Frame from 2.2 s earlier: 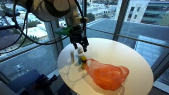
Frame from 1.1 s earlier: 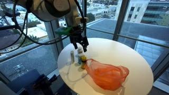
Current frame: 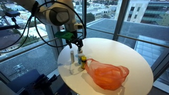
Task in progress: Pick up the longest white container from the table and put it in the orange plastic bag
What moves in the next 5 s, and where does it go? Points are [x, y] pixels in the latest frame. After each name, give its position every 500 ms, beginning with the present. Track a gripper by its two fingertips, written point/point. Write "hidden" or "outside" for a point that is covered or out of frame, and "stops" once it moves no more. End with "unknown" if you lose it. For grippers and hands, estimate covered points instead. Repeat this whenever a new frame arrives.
long white container: [72, 57] [72, 57] [73, 57] [74, 56] [79, 52] [84, 47] [90, 44] [95, 48] [96, 56] [95, 63] [95, 65]
light blue and white container: [81, 59] [81, 59] [81, 59] [81, 59] [82, 59] [83, 60] stops
gripper: [80, 51]/[71, 49] [78, 54]/[69, 51] [76, 56]/[68, 54] [75, 54]/[71, 54] [79, 51]/[75, 50] [85, 45]/[82, 45] [90, 41]/[87, 40] [96, 45]/[92, 43] [98, 53]/[94, 51] [96, 62]/[93, 59] [96, 65]/[92, 62]

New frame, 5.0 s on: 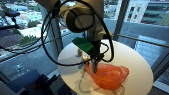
long white container: [95, 65] [95, 66] [95, 67] [94, 68] [91, 69] [88, 70] [86, 70] stops
orange plastic bag: [107, 75] [107, 75] [106, 75] [106, 74] [105, 73] [103, 71] [102, 69] stops
yellow bottle: [86, 65] [86, 65] [86, 65] [86, 65] [85, 64] [84, 62] stops
gripper: [96, 65]/[92, 62] [96, 65]/[93, 62] [96, 66]/[93, 64] [98, 67]/[92, 63] [100, 64]/[91, 58] [100, 58]/[91, 53] [94, 55]/[85, 50] [84, 60]/[74, 56] [82, 64]/[73, 60] [82, 65]/[73, 62] [81, 67]/[73, 64]

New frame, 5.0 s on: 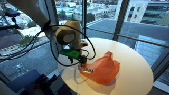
gripper: [81, 67]/[73, 64] [80, 67]/[75, 65] [79, 65]/[79, 65] [82, 62]/[82, 62] [85, 59]/[85, 59] [86, 59]/[84, 58] [85, 60]/[77, 57] [84, 63]/[75, 60] [85, 66]/[76, 63] [86, 66]/[77, 64] [89, 66]/[80, 65]

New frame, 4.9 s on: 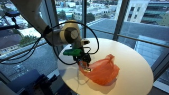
long white container: [86, 69] [86, 69] [86, 69] [86, 69] [87, 69] [92, 68] [94, 67] [96, 67] [97, 71] [98, 79] [98, 79]
orange plastic bag: [101, 71] [102, 71] [102, 71] [103, 71] [104, 71] [107, 73] [109, 74] [110, 74] [110, 77] [108, 78] [109, 79]
gripper: [88, 66]/[80, 65] [91, 66]/[82, 65] [90, 66]/[85, 66] [88, 67]/[88, 67] [89, 67]/[88, 67] [92, 63]/[92, 63] [94, 60]/[94, 60] [96, 57]/[96, 57] [98, 57]/[98, 57] [100, 58]/[99, 58] [100, 59]/[98, 58]

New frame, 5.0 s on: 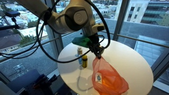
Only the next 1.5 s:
gripper: [100, 59]/[98, 58] [99, 60]/[91, 57] [92, 54]/[82, 51] [86, 51]/[77, 48]

